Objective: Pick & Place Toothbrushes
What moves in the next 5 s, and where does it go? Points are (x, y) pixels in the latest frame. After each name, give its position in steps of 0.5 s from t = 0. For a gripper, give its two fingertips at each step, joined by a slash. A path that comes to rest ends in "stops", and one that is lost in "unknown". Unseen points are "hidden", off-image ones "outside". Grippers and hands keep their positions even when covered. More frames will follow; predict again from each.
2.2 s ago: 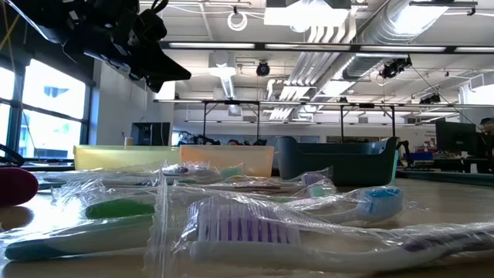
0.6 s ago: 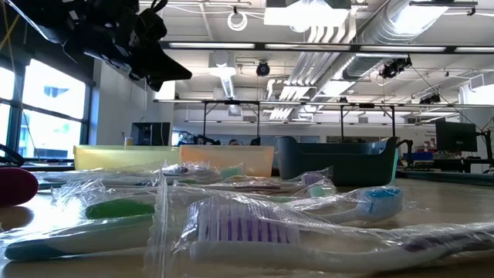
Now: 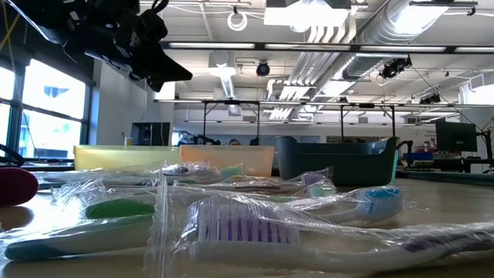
wrapped teal toothbrush: hidden hidden hidden hidden hidden hidden hidden hidden hidden (480, 94) (442, 87)
robot's right gripper: outside outside outside outside outside outside outside outside outside outside (477, 80)/(477, 80)

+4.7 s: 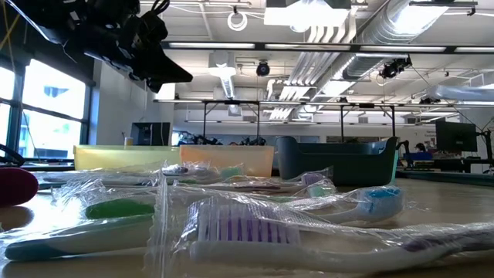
wrapped teal toothbrush: (480, 94) (417, 82) (353, 70) (313, 56) (288, 40) (283, 36) stops
robot's left gripper: (191, 78)/(191, 78) (193, 78)/(193, 78) (207, 79)/(205, 72) (227, 34)/(220, 26) (257, 13)/(253, 2) (260, 15)/(256, 4) (262, 15)/(260, 5) (267, 10)/(265, 0) (279, 14)/(277, 4) (279, 12)/(278, 7) (278, 11)/(278, 8)
robot's right gripper: outside (425, 82)/(425, 82) (363, 80)/(363, 80) (305, 51)/(305, 51) (292, 43)/(292, 43) (291, 42)/(291, 42) stops

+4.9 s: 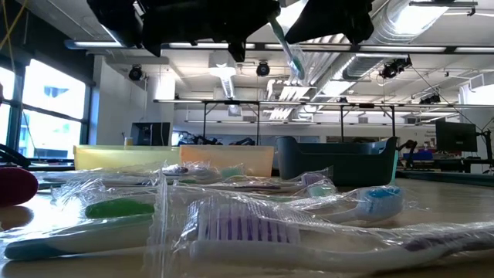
wrapped teal toothbrush: (281, 36) (280, 37) (270, 46) (252, 63) (234, 95) (215, 127) (216, 134) (217, 140) (218, 145) (219, 150) hidden
robot's left gripper: (278, 11)/(278, 8) (278, 11)/(278, 8) (276, 18)/(275, 16) (252, 56)/(252, 54) (230, 92)/(230, 91) (215, 117)/(216, 116) (218, 128)/(219, 127) (218, 130)/(219, 129) (219, 141)/(220, 140) stops
robot's right gripper: (289, 40)/(289, 41) (283, 32)/(288, 39) outside outside (322, 20)/(324, 24) (301, 58)/(304, 60) (297, 54)/(300, 57) stops

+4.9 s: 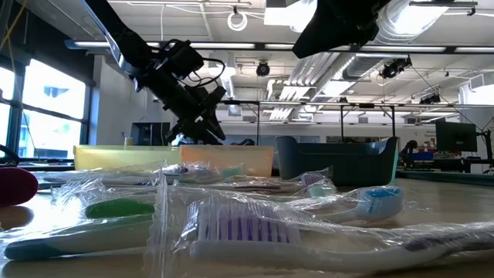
robot's left gripper: (217, 143)/(223, 139) (219, 142)/(222, 139) (233, 130)/(233, 130) (226, 96)/(226, 96) (207, 71)/(207, 71) (181, 42)/(181, 42) (173, 34)/(173, 34) stops
robot's right gripper: (296, 53)/(298, 55) (294, 51)/(297, 54) (297, 51)/(299, 54) (304, 51)/(304, 51) (314, 53)/(314, 53) (331, 37)/(331, 37) (306, 22)/(306, 22) (350, 38)/(350, 39) outside outside outside

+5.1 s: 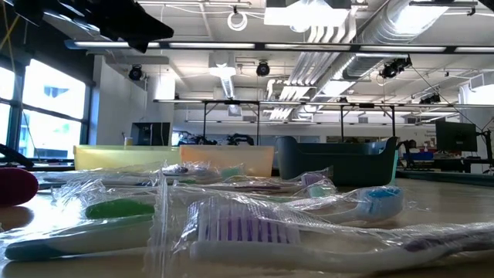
wrapped green toothbrush: hidden hidden hidden hidden hidden hidden hidden (489, 160) (422, 138) (355, 116) (299, 87)
robot's left gripper: (173, 33)/(173, 33) (173, 34)/(173, 34) (173, 34)/(173, 34) (173, 34)/(173, 34) (173, 34)/(173, 34) (173, 34)/(173, 34) (173, 34)/(173, 34) (182, 28)/(182, 28) (189, 35)/(189, 35) (190, 39)/(190, 39) (191, 43)/(190, 41)
robot's right gripper: outside outside outside outside outside outside outside outside outside (366, 120)/(368, 122) (249, 61)/(250, 63)

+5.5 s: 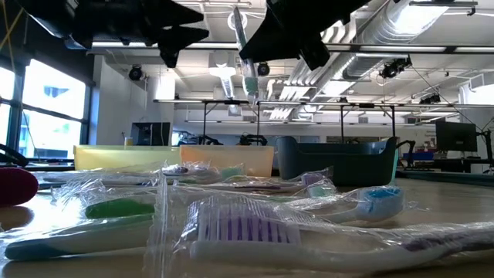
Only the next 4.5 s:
robot's left gripper: (209, 34)/(204, 19) (222, 40)/(218, 24) (237, 33)/(233, 16) (241, 24)/(235, 7) (243, 31)/(239, 15) (246, 31)/(243, 15) (246, 31)/(243, 15) (245, 27)/(244, 20) (245, 26)/(245, 23) (245, 27)/(245, 24)

